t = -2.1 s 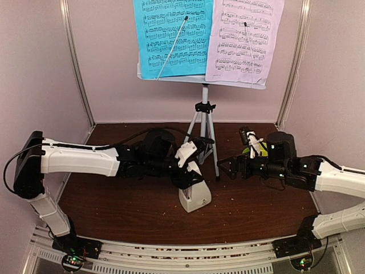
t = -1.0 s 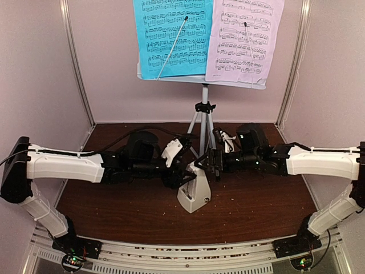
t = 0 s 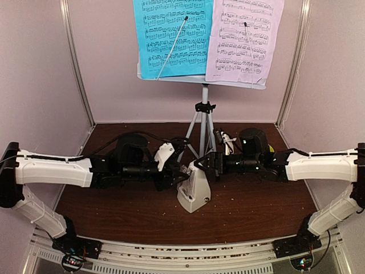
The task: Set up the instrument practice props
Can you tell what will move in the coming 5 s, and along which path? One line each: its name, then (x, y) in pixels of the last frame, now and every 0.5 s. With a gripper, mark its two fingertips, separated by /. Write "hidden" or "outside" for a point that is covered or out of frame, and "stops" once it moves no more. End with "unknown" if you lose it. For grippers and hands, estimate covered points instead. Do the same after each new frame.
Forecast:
clear plastic metronome cover: (185, 182) (166, 179) (153, 184) (167, 194) stops
robot's left gripper: (183, 168)/(187, 176) (160, 163)/(166, 169) (151, 164)/(158, 167) (147, 168)/(156, 171) (156, 162)/(163, 165) (175, 179)/(179, 181) (178, 186)/(182, 188) (175, 181)/(179, 184) stops
robot's right gripper: (196, 165)/(208, 165) (195, 164)/(207, 164) (193, 163)/(205, 163) (194, 163)/(209, 163) (215, 189)/(227, 187) (211, 196)/(218, 196) (206, 186)/(213, 186) (210, 183)/(224, 179) (191, 183)/(208, 174) (198, 176)/(211, 170) (196, 177)/(211, 170)

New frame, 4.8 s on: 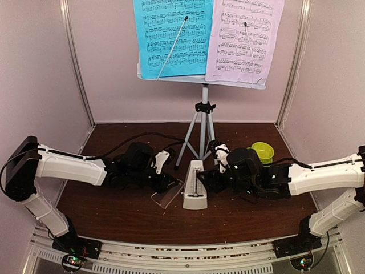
robot's left gripper: (173, 180)/(178, 183) (174, 180)/(178, 183) (174, 179)/(178, 182) (176, 177)/(180, 180) (180, 172)/(184, 175) (179, 173)/(184, 177) (177, 175)/(182, 180) (172, 170)/(180, 176) (157, 164)/(166, 169) (133, 148)/(143, 150) (111, 124)/(131, 125)
robot's right gripper: (197, 176)/(213, 169) (195, 174)/(208, 168) (201, 175)/(210, 171) (198, 176)/(208, 171) (199, 176)/(207, 172) (201, 176)/(207, 173) (201, 184)/(214, 176) (195, 177)/(214, 169) (224, 184)/(244, 178) (243, 172)/(264, 169) (254, 135)/(275, 136)

